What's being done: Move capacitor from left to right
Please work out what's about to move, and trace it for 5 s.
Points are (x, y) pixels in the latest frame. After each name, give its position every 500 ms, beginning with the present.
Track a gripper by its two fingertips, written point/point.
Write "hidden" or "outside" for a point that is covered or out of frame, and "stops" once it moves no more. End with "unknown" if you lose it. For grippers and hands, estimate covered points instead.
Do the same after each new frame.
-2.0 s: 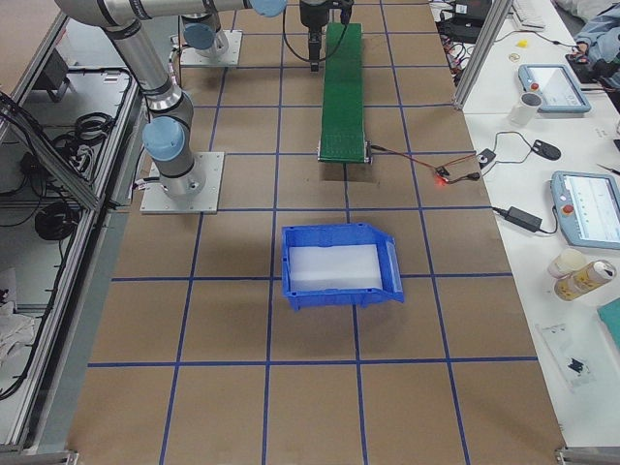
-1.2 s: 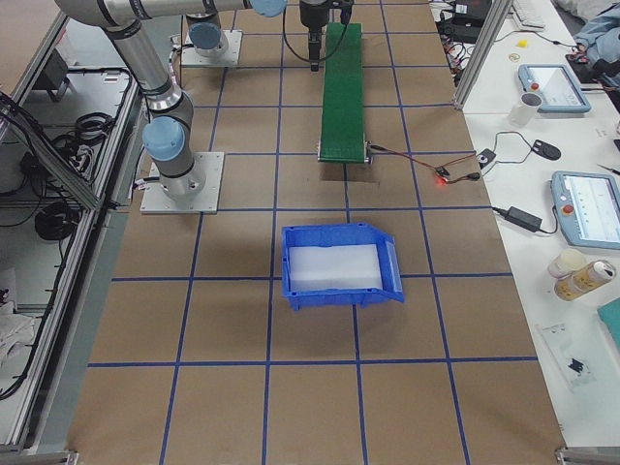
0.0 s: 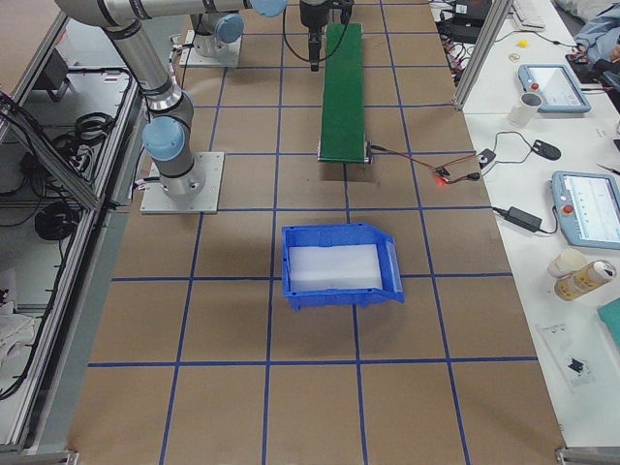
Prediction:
robot's left gripper: outside outside outside outside/(319, 1) outside/(316, 2) outside/(315, 3) outside outside outside (344, 11)/(343, 14) (343, 22)/(342, 25)

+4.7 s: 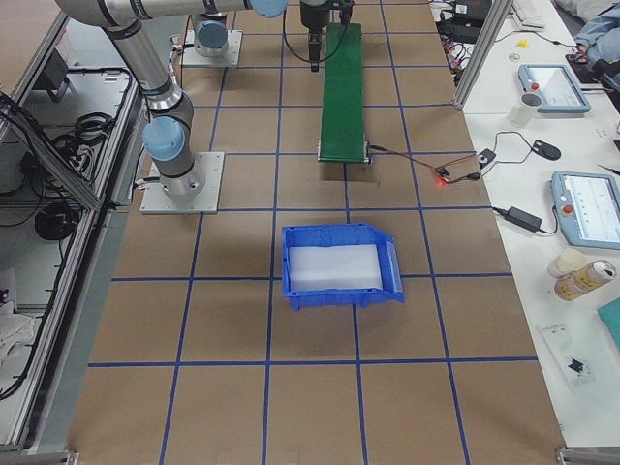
robot's left gripper: (344, 16)/(343, 19) (344, 25)/(343, 28) (344, 26)/(343, 30) (343, 4)/(341, 16) outside outside stops
robot's right gripper: (317, 53)/(315, 72) (317, 53)/(316, 72) (317, 53)/(316, 72) (317, 53)/(315, 72) (317, 56)/(316, 75) (330, 79)/(331, 97) (338, 100)/(339, 118) (338, 110)/(339, 130) (338, 113)/(338, 134) (342, 109)/(341, 130) (344, 108)/(344, 129)

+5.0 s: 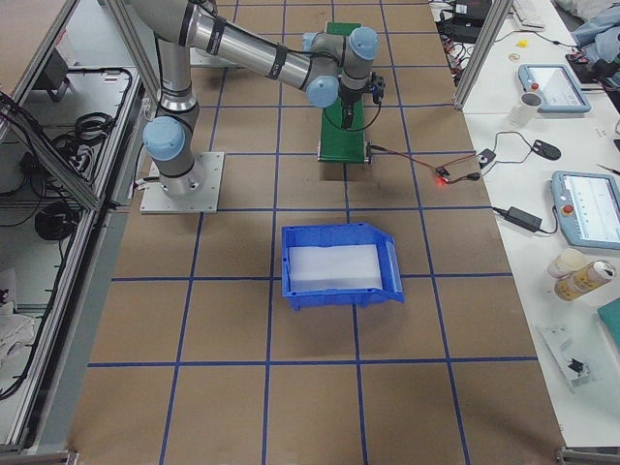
small dark cylindrical capacitor: hidden hidden hidden hidden (345, 114) (345, 122) (345, 128) (348, 145) (352, 161) (354, 179) (348, 225)
robot's right gripper: (344, 108)/(344, 129) (344, 108)/(343, 129) (342, 103)/(340, 123) (341, 98)/(339, 118) (341, 100)/(339, 120) (344, 106)/(342, 125) (347, 120)/(346, 134) (347, 129)/(347, 135) (355, 131)/(356, 137) (353, 178)/(356, 185) (345, 229)/(350, 238)

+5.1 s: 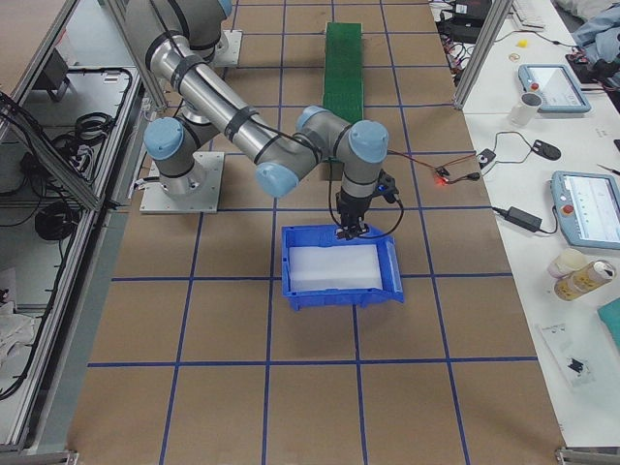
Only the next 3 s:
small dark cylindrical capacitor: (347, 233) (350, 255) (351, 265) stops
robot's right gripper: (345, 238)/(350, 248) (344, 259)/(349, 269) (341, 244)/(354, 270) (330, 184)/(340, 211) (326, 114)/(333, 137) (326, 63)/(330, 82) (326, 54)/(330, 72)

